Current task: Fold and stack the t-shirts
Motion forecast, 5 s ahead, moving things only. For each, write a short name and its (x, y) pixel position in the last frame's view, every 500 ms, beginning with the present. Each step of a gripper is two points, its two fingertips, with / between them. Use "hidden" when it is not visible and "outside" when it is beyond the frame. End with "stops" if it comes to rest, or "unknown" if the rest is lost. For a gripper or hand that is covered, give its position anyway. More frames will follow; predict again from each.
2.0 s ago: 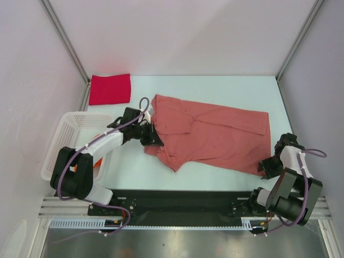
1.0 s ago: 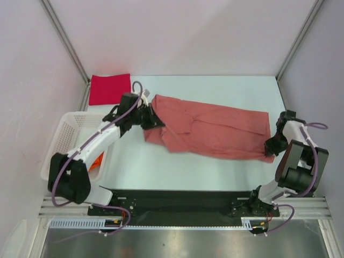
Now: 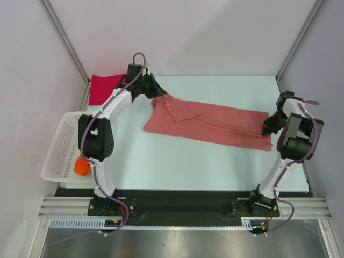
salmon pink t-shirt: (207, 123) (207, 123) (207, 123) (207, 123) (207, 123) (207, 123) (207, 123) (207, 123) (198, 116) (191, 112) (190, 112)
robot's left gripper: (166, 93)/(166, 93) (167, 96)/(167, 96) (167, 96)/(167, 96) (153, 102)/(161, 99) (155, 121)/(162, 119) (150, 128)/(157, 124) (141, 136)/(152, 128) (150, 132)/(153, 127) (145, 101)/(145, 101) (137, 89)/(142, 85) (142, 114)/(152, 105)
robot's right gripper: (264, 136)/(264, 136) (264, 134)/(264, 134) (263, 133)/(264, 135) (250, 119)/(263, 128) (180, 117)/(186, 122) (200, 114)/(207, 121) (225, 119)/(233, 127) (216, 125)/(225, 132) (220, 120)/(229, 128) (234, 114)/(243, 121) (240, 124)/(251, 132)

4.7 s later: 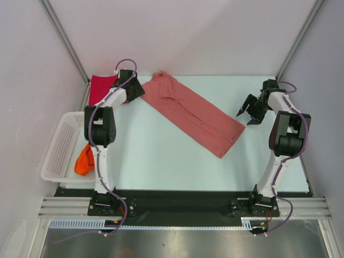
salmon pink t-shirt: (190, 112) (190, 112) (190, 112) (190, 112) (190, 113) (189, 118) (187, 138) (187, 141) stops
robot's left gripper: (135, 98)/(143, 93) (167, 143)/(176, 134) (206, 159)/(213, 149) (215, 159)/(220, 151) (217, 155)/(218, 154) (202, 165)/(202, 165) (168, 190)/(168, 190) (162, 194)/(164, 194) (156, 182)/(168, 180) (154, 127)/(165, 123) (159, 102)/(168, 98)
robot's right gripper: (237, 116)/(247, 124) (239, 125)/(251, 132) (240, 121)/(252, 126) (239, 120)/(248, 123) (239, 125)/(242, 126) (230, 153)/(230, 153) (217, 186)/(217, 186) (212, 185)/(212, 185) (211, 164)/(219, 168) (207, 114)/(214, 117) (201, 96)/(206, 99)

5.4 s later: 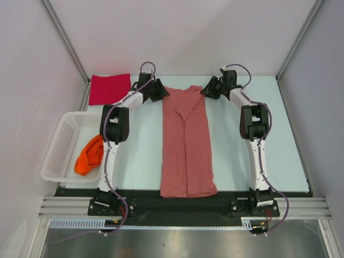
salmon pink t-shirt: (187, 141) (186, 139) (185, 132) (184, 131) (184, 131) (184, 131) (184, 131) (184, 129) (185, 116) (185, 110) (185, 109)
robot's left gripper: (163, 98)/(169, 95) (170, 90)/(170, 90) (165, 86)/(169, 81) (147, 103)/(155, 98) (152, 163)/(160, 161) (152, 179)/(161, 176) (156, 176)/(163, 174) (161, 176)/(161, 176) (177, 127)/(177, 127) (166, 109)/(166, 109) (168, 111)/(168, 111)
robot's right gripper: (201, 93)/(205, 96) (202, 91)/(202, 91) (205, 84)/(207, 86) (223, 92)/(229, 98) (213, 152)/(220, 156) (208, 176)/(214, 179) (206, 175)/(211, 178) (206, 176)/(206, 176) (202, 129)/(202, 129) (203, 114)/(203, 114) (204, 111)/(204, 111)

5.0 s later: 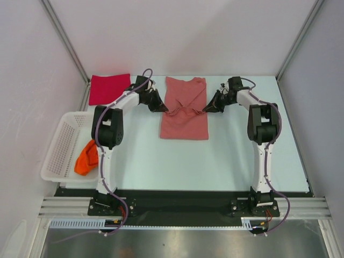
robot's left gripper: (168, 111)/(168, 111) (155, 108)/(162, 105) (174, 130)/(178, 129) (166, 132)/(172, 131) (172, 119)/(176, 116) (171, 108)/(175, 105) (166, 104)/(170, 101) (162, 130)/(166, 128) (153, 135)/(161, 130) (160, 141)/(163, 132) (161, 138)/(162, 131)
robot's right gripper: (204, 111)/(204, 111) (212, 107)/(216, 110) (187, 128)/(188, 129) (206, 136)/(207, 138) (193, 120)/(193, 120) (203, 105)/(203, 105) (198, 100)/(199, 100) (204, 136)/(204, 136) (210, 139)/(213, 142) (201, 137)/(204, 143) (202, 135)/(204, 140)

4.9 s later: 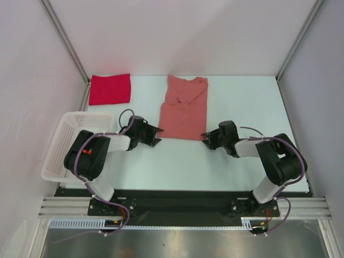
salmon pink t-shirt: (184, 109) (187, 111) (190, 131) (191, 140) (193, 125) (191, 120) stops
robot's left gripper: (160, 139)/(162, 130) (162, 134)/(162, 134) (166, 161)/(166, 161) (167, 169)/(167, 169) (173, 119)/(173, 119) (169, 106)/(169, 106) (169, 104)/(170, 102) (170, 103)/(174, 100) (183, 111)/(187, 108) (174, 105)/(178, 101) (181, 123)/(184, 119)
robot's right gripper: (203, 135)/(204, 140) (204, 140)/(204, 140) (215, 163)/(215, 163) (219, 172)/(219, 172) (219, 123)/(219, 123) (210, 103)/(210, 103) (210, 102)/(210, 102) (215, 96)/(217, 99) (197, 99)/(198, 101) (211, 91)/(212, 93) (194, 112)/(195, 114)

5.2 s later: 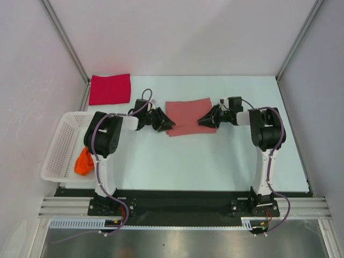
robot's left gripper: (172, 128)/(175, 124) (171, 125)/(174, 122) (182, 133)/(186, 131) (172, 130)/(176, 128) (177, 129)/(180, 126) (159, 121)/(163, 118) (148, 125)/(153, 120) (141, 130)/(147, 122) (139, 130)/(143, 121) (140, 130)/(144, 120) (156, 129)/(160, 118)
robot's right gripper: (198, 121)/(199, 123) (203, 110)/(203, 112) (194, 131)/(195, 133) (210, 118)/(211, 119) (201, 101)/(202, 103) (219, 94)/(222, 98) (185, 128)/(198, 118) (180, 150)/(180, 134) (177, 142)/(174, 131) (175, 134)/(174, 132) (179, 130)/(178, 128)

